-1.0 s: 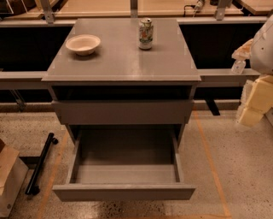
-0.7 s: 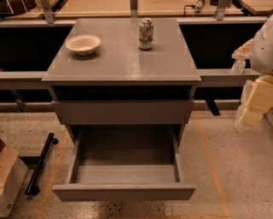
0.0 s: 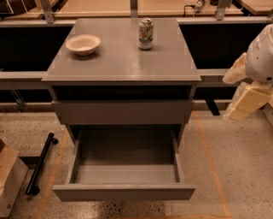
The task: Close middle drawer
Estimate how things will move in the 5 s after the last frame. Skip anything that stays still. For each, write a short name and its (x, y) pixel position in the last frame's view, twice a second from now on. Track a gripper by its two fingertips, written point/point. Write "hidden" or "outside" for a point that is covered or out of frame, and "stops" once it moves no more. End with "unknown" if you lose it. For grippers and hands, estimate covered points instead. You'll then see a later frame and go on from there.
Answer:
robot gripper: (224, 80)/(227, 118) (216, 96)/(217, 125) (208, 112)/(207, 132) (197, 129)/(196, 143) (183, 148)/(182, 161) (184, 149)/(183, 163) (181, 156)/(180, 169) (179, 162)/(177, 175) (179, 163)/(177, 176) (174, 171)/(172, 182) (172, 178)/(170, 190)

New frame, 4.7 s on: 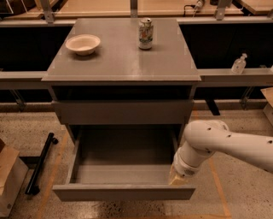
grey drawer: (125, 163) (125, 163) (125, 161) (125, 158) (125, 151) (125, 146) (125, 141) (125, 141) (126, 138) (126, 133) (125, 131)
robot gripper: (173, 173)/(171, 185) (171, 181)/(170, 192) (172, 186)/(170, 197) (173, 189)/(171, 199) (173, 186)/(171, 196) (172, 179)/(170, 188) (171, 172)/(170, 181) (172, 172)/(170, 181) (170, 164)/(169, 173) (169, 153)/(168, 161) (168, 142)/(168, 149)

